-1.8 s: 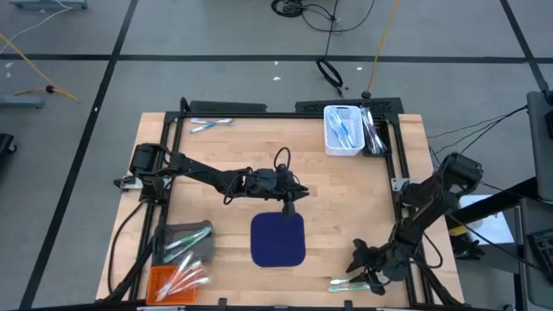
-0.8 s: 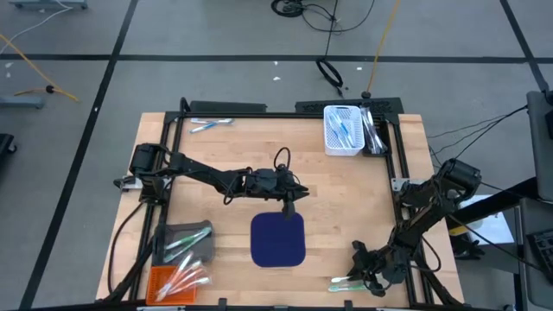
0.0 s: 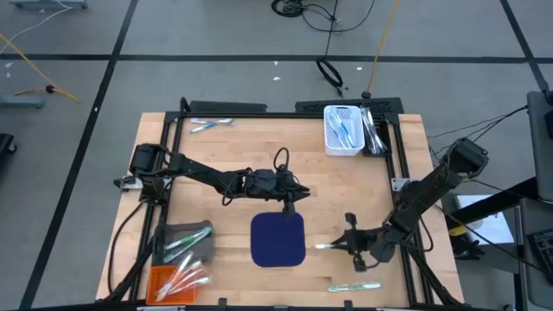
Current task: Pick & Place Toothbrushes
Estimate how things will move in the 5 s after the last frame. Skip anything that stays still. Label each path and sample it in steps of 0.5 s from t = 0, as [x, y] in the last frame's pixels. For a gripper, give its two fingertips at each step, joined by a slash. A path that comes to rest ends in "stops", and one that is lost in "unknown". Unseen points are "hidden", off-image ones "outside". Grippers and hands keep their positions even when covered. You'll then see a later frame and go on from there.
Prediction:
green and white wrapped toothbrush: [339, 247] [335, 218] [330, 205] [325, 195] [321, 187] [321, 187] [320, 187] [319, 187] [309, 186] [277, 191] [244, 205]
robot's left gripper: [309, 190]/[310, 194] [312, 188]/[312, 192] [314, 186]/[315, 190] [317, 187]/[317, 191] [317, 187]/[317, 192] [317, 186]/[318, 190] [323, 188]/[323, 193] [324, 191]/[324, 192] [319, 194]/[319, 194] [277, 196]/[277, 196] [242, 207]/[242, 207]
robot's right gripper: [332, 246]/[331, 245] [327, 213]/[328, 212] [322, 195]/[322, 193] [317, 186]/[317, 184] [314, 183]/[314, 182] [314, 183]/[314, 182] [313, 183]/[314, 182] [313, 184]/[313, 182] [312, 189]/[313, 180] stops

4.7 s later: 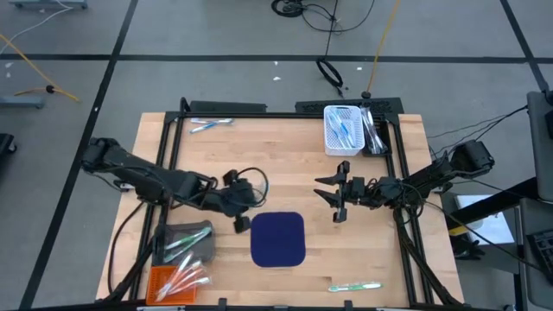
green and white wrapped toothbrush: [259, 195] [234, 211] [209, 227] [190, 240] stops
robot's left gripper: [259, 201]/[259, 201] [229, 210]/[229, 211] [201, 222]/[201, 222] [189, 233]/[189, 233] [178, 243]/[178, 243] [173, 243]/[174, 244] [169, 236]/[173, 243] [174, 213]/[180, 219] [191, 181]/[196, 187] [210, 157]/[215, 163] [218, 136]/[223, 141]

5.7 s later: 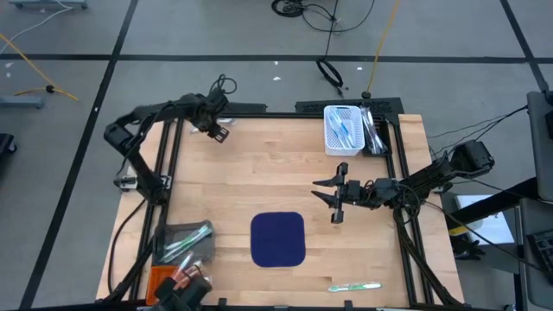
blue wrapped toothbrush: [205, 127] [205, 127] [205, 127] [208, 127] [211, 128] [221, 144] [226, 153] stops
robot's left gripper: [206, 129]/[212, 133] [202, 127]/[208, 131] [204, 129]/[206, 130] [203, 130]/[203, 130] [207, 130]/[207, 130] [219, 136]/[219, 136] [227, 148]/[227, 148] [224, 153]/[228, 160] [222, 150]/[226, 158] [221, 150]/[226, 157] [225, 154]/[225, 155]

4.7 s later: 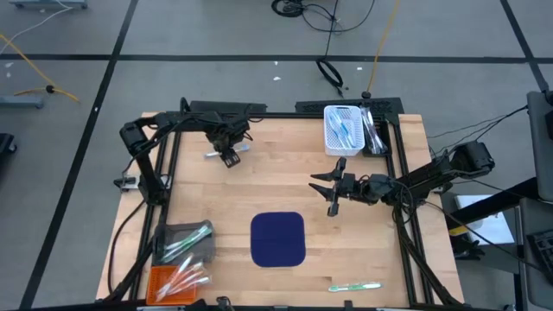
blue wrapped toothbrush: [226, 152] [231, 153] [250, 150] [278, 154] [300, 164] [305, 166] [309, 169] [313, 166] [316, 162] [334, 141] [347, 123]
robot's left gripper: [222, 150]/[226, 157] [226, 155]/[226, 156] [244, 155]/[244, 155] [283, 157]/[284, 157] [302, 168]/[302, 169] [310, 173]/[310, 173] [311, 173]/[311, 174] [315, 175]/[315, 179] [313, 176]/[313, 180] [309, 186]/[310, 190] [309, 196]/[310, 200]
robot's right gripper: [309, 183]/[311, 176] [309, 183]/[311, 176] [309, 183]/[311, 176] [310, 182]/[311, 175] [311, 174]/[312, 168] [311, 172]/[312, 166] [309, 173]/[310, 168] [308, 171]/[309, 170] [313, 162]/[314, 162] [329, 141]/[330, 140] [345, 122]/[346, 122]

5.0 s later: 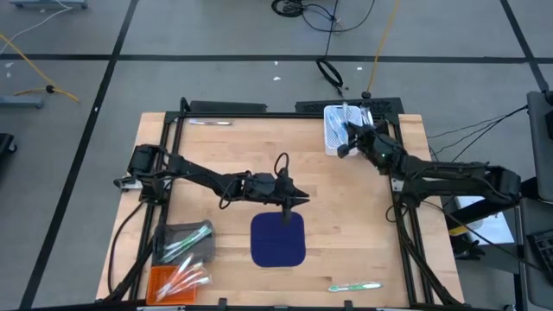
robot's right gripper: [345, 122]/[346, 122] [354, 116]/[355, 116] [352, 118]/[356, 116] [342, 125]/[348, 120] [326, 175]/[327, 167] [338, 231]/[336, 224] [346, 267]/[343, 260] [344, 288]/[341, 280] [343, 290]/[341, 283] [343, 291]/[341, 284] [338, 283]/[338, 283]

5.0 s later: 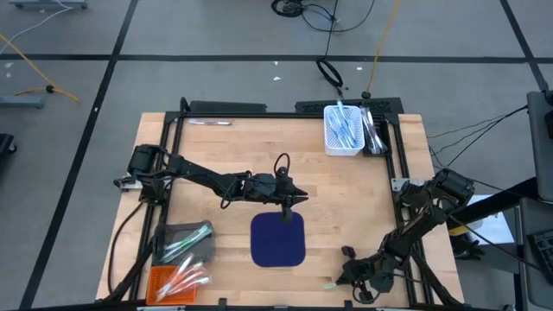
green wrapped toothbrush: [349, 282] [333, 251] [326, 215] [330, 199] [325, 191] [322, 188] [322, 187] [321, 187] [319, 186] [300, 188] [274, 191]
robot's left gripper: [308, 194]/[308, 198] [308, 194]/[309, 198] [309, 193]/[310, 197] [313, 192]/[313, 196] [315, 188]/[316, 193] [318, 188]/[318, 193] [321, 187]/[321, 191] [321, 186]/[321, 188] [321, 186]/[321, 186] [308, 183]/[308, 183] [260, 191]/[260, 191]
robot's right gripper: [338, 283]/[338, 283] [321, 251]/[321, 251] [315, 212]/[315, 212] [317, 195]/[317, 195] [314, 184]/[314, 184] [313, 181]/[313, 181] [313, 182]/[313, 182] [312, 182]/[312, 182] [312, 183]/[312, 182] [313, 188]/[315, 180] [318, 189]/[319, 180]

